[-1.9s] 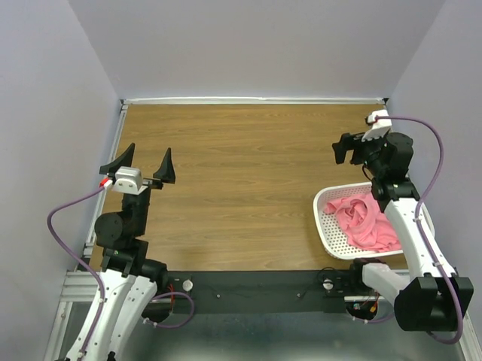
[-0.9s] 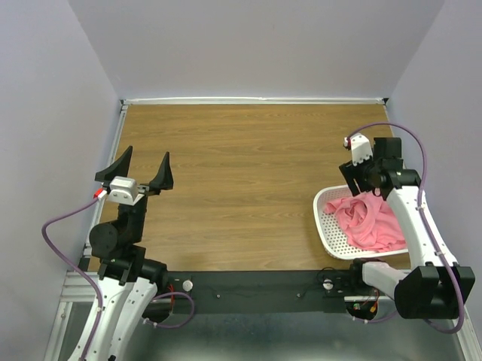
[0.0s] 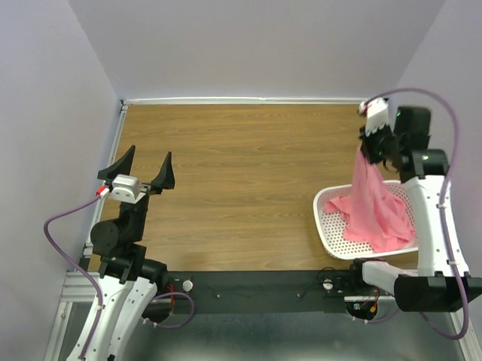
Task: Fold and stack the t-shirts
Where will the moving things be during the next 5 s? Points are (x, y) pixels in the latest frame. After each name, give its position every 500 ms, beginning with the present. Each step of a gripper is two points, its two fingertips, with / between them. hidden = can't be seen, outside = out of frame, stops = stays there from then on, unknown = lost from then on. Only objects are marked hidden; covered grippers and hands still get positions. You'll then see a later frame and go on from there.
pink t-shirt: (372, 208) (318, 124) (282, 134) (253, 152) (262, 173) (264, 183) stops
white perforated basket: (374, 220) (374, 220) (374, 220) (374, 220) (374, 220) (374, 220) (374, 220) (374, 220) (359, 195) (363, 141) (368, 135)
robot's left gripper: (136, 145)/(170, 150) (141, 144)/(174, 151) (144, 143)/(177, 152) (145, 143)/(178, 152) (145, 144)/(178, 154) stops
robot's right gripper: (361, 148)/(361, 148) (357, 16)/(357, 16) (322, 7)/(322, 7) (242, 63)/(242, 63) (261, 100)/(261, 100) (290, 147)/(310, 133) (346, 191)/(360, 171) (343, 195)/(342, 185) (358, 154)/(359, 153) (379, 115)/(403, 111) (334, 137)/(355, 128)

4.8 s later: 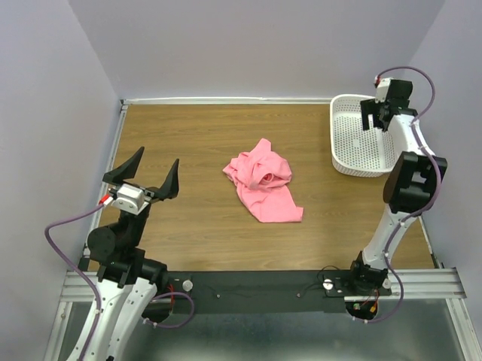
pink t-shirt: (264, 183) (264, 183) (264, 183) (264, 183) (264, 183) (264, 180) (262, 171) (257, 165) (256, 159) (244, 154) (237, 149)
white perforated basket: (366, 135) (370, 135) (379, 135) stops
robot's left gripper: (145, 146)/(179, 157) (147, 145)/(180, 156) (147, 145)/(180, 156) (206, 143)/(223, 157) (253, 169)/(263, 181) (266, 173)/(271, 180) (269, 133)/(269, 133) (259, 97)/(259, 97) (245, 81)/(245, 81) (237, 73)/(237, 73) (234, 72)/(234, 72)
robot's right gripper: (365, 124)/(391, 119) (311, 146)/(333, 140) (322, 143)/(345, 138) (303, 161)/(317, 145) (293, 172)/(300, 164) (296, 169)/(304, 162) (298, 169)/(305, 162) (291, 177)/(295, 169) (276, 205)/(277, 190) (259, 210)/(260, 198) (249, 194)/(249, 194)

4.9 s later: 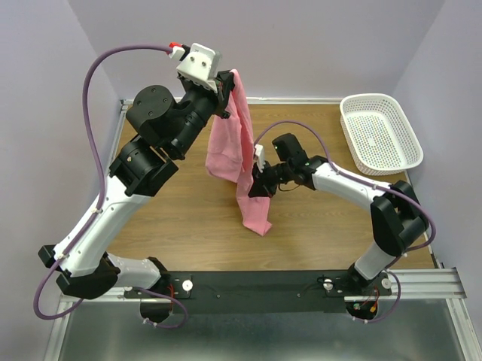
pink t-shirt: (237, 150) (235, 143) (207, 144) (186, 191) (213, 173) (232, 153) (230, 159) (230, 162) (253, 182) (250, 197) (249, 180)
robot's left gripper: (234, 72)/(234, 72) (214, 66)/(214, 66) (140, 66)/(140, 66) (204, 111)/(204, 111) (212, 90)/(212, 90) (218, 86)/(218, 86) (220, 81)/(220, 81) (178, 89)/(178, 89) (150, 120)/(150, 120) (187, 155)/(187, 155) (166, 134)/(184, 124)
robot's right gripper: (249, 195)/(249, 195) (269, 160)/(269, 160) (344, 72)/(344, 72) (273, 179)/(275, 154) (256, 208)/(254, 182) (260, 204)/(262, 176) (257, 201)/(257, 200) (290, 141)/(290, 141) (357, 120)/(357, 120) (296, 146)/(296, 146) (286, 140)/(297, 129)

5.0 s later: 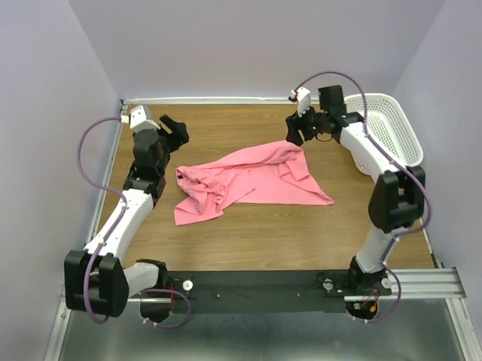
pink t-shirt: (249, 180) (249, 180) (249, 180) (249, 180) (249, 180) (247, 179) (242, 171) (241, 172) (241, 172) (241, 172) (270, 205)
robot's left gripper: (166, 133)/(184, 124) (203, 169)/(220, 169) (211, 195)/(226, 193) (219, 203)/(231, 201) (215, 206)/(228, 204) (223, 197)/(223, 197) (195, 104)/(197, 103) (163, 108)/(183, 102) (149, 151)/(173, 149) stops
robot's right gripper: (286, 140)/(297, 129) (286, 187)/(291, 174) (288, 186)/(294, 174) (288, 186)/(295, 174) (289, 186)/(295, 174) (289, 186)/(295, 174) (290, 186)/(296, 173) (287, 201)/(290, 186) (263, 208)/(263, 191) (264, 199)/(264, 199) (303, 237)/(301, 233)

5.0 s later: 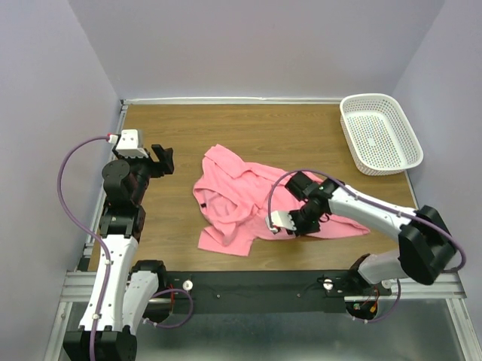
pink t-shirt: (270, 205) (273, 210) (273, 210) (273, 210) (273, 209) (270, 199) (268, 191) (268, 191) (268, 191) (268, 191) (279, 187)
robot's left gripper: (147, 150)/(172, 148) (180, 167)/(197, 166) (188, 169)/(205, 169) (174, 162)/(193, 161) (172, 161)/(191, 160) (171, 160)/(190, 159) (172, 161)/(191, 160) (180, 165)/(198, 164) stops
robot's right gripper: (301, 234)/(301, 234) (300, 174)/(308, 162) (255, 196)/(257, 182) (237, 188)/(239, 176) (237, 177)/(237, 177) (239, 114)/(239, 114) (260, 139)/(277, 124) (306, 189)/(317, 177) (315, 201)/(323, 192) (323, 192)/(323, 192) (322, 127)/(332, 118)

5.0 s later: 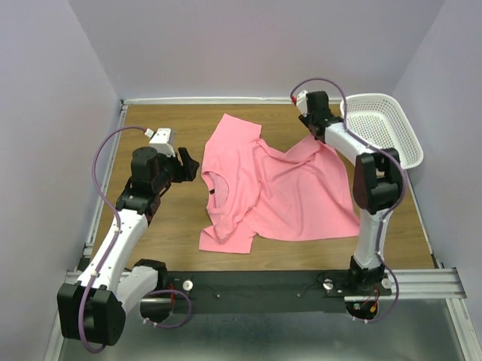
pink t-shirt: (279, 187) (280, 188) (280, 188) (281, 187) (281, 184) (282, 183) (282, 183) (280, 183) (261, 176) (252, 173) (252, 173)
robot's left gripper: (181, 163)/(200, 163) (185, 164)/(203, 165) (190, 168)/(206, 168) (190, 167)/(206, 168) (188, 167)/(206, 167) (189, 170)/(206, 170) (196, 172)/(210, 169) (203, 170)/(203, 170) (170, 148)/(176, 146) (131, 128)/(154, 121) (109, 160)/(138, 150)
robot's right gripper: (322, 127)/(332, 118) (313, 150)/(322, 140) (314, 149)/(320, 144) (316, 147)/(320, 143) (329, 117)/(329, 117) (307, 143)/(319, 130) (272, 195)/(273, 179) (276, 194)/(279, 178) (290, 189)/(296, 173) (259, 241)/(252, 222) (205, 243)/(202, 227)

